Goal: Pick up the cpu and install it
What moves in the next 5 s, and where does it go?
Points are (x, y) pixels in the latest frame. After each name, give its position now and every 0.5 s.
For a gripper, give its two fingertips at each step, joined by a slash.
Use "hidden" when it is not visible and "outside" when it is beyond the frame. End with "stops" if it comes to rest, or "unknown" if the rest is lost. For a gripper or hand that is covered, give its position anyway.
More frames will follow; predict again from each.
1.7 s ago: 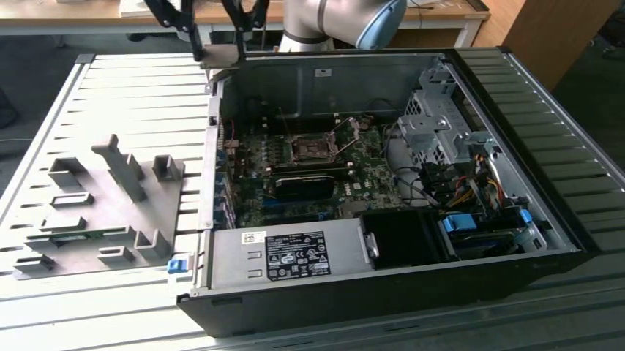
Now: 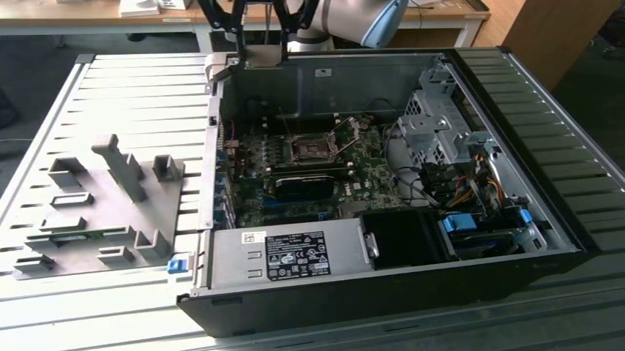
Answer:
square silver CPU: (263, 56) (274, 56) (283, 56) stops
gripper: (283, 72)/(249, 73) (293, 72)/(258, 72) (302, 71)/(268, 72) (305, 71)/(271, 72) stops

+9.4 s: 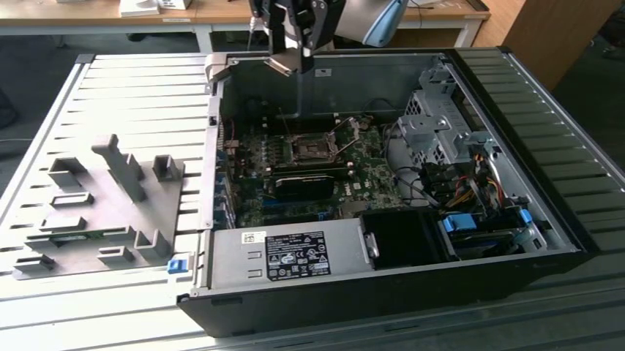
gripper: (304, 84)/(281, 69) (304, 85)/(282, 69) (303, 86)/(283, 69) (302, 87)/(284, 70) (301, 89)/(285, 71) (300, 91)/(286, 72) (299, 92)/(286, 73) (298, 93)/(287, 74) stops

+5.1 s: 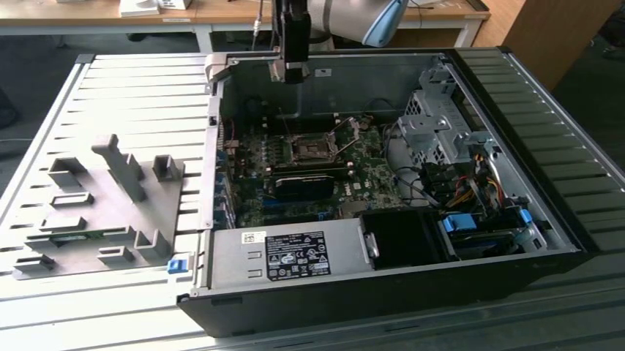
square silver CPU: (289, 70) (292, 73) (300, 77) (300, 82) (301, 87) (302, 88) (303, 90) (305, 91) (306, 92) stops
gripper: (294, 96)/(290, 76) (298, 98)/(294, 78) (304, 102)/(300, 82) (305, 107)/(301, 87) (305, 111)/(301, 92) (305, 112)/(301, 92) (306, 113)/(302, 93) (309, 114)/(305, 94) stops

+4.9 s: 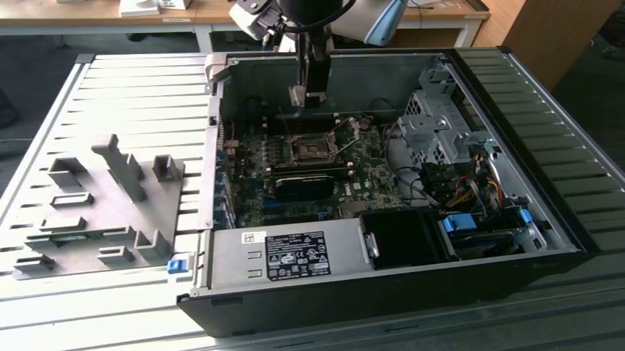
square silver CPU: (308, 95) (310, 97) (312, 99) (312, 101) (312, 102) stops

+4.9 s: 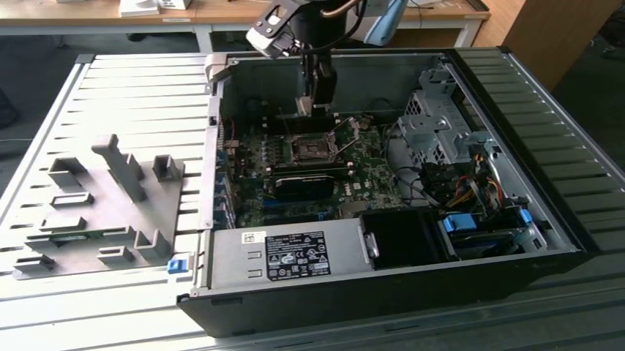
square silver CPU: (314, 105) (315, 108) (315, 110) (315, 110) (315, 111) (315, 112) (316, 114) (316, 117) (316, 120) (316, 123) (316, 125)
gripper: (317, 125)/(312, 107) (319, 128)/(314, 110) (319, 129)/(314, 112) (319, 130)/(314, 112) (319, 130)/(314, 113) (319, 131)/(314, 113) (319, 133)/(314, 115) (319, 135)/(314, 118) (320, 138)/(315, 121) (319, 141)/(315, 124) (319, 144)/(314, 127)

